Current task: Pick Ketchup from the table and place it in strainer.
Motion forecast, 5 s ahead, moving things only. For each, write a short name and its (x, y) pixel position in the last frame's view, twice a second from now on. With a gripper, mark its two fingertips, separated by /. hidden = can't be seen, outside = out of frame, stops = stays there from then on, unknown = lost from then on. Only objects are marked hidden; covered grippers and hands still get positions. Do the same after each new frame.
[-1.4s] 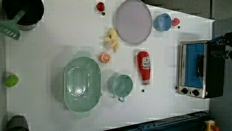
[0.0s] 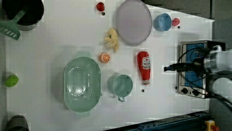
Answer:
red ketchup bottle: (144, 67) (144, 67) (144, 67) (144, 67) (149, 65) (164, 65) (161, 68) (137, 76) (114, 83) (93, 86) (79, 83)
robot gripper: (164, 69)/(170, 68) (155, 69)/(162, 69) (146, 70)/(154, 70) (139, 71)/(147, 71) (143, 70)/(151, 70) (156, 69)/(163, 70) (152, 73)/(159, 74) (128, 80)/(135, 81) (104, 87)/(111, 88) (87, 90)/(96, 91) (81, 89)/(92, 89)

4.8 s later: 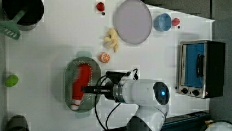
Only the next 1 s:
robot gripper: (81, 89)/(92, 90) (99, 81)/(109, 82) (132, 68)/(140, 69)

